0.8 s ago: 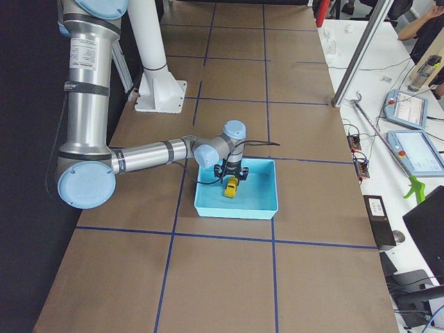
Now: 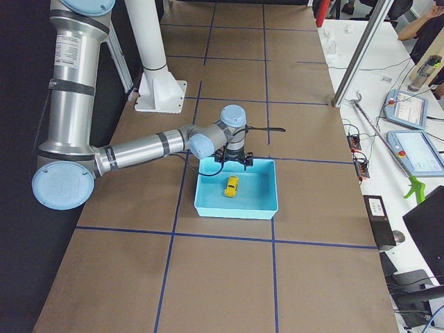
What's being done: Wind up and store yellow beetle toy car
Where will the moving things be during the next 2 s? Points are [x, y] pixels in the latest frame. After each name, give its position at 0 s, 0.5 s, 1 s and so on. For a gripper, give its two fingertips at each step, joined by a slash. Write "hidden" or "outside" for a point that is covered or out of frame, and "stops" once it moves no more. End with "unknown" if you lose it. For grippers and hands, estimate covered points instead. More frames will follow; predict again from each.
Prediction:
robot's right gripper: [224, 166]/[244, 169] [237, 157]/[258, 167] [249, 167]/[258, 188] [244, 203]/[243, 227] [245, 219]/[243, 243]

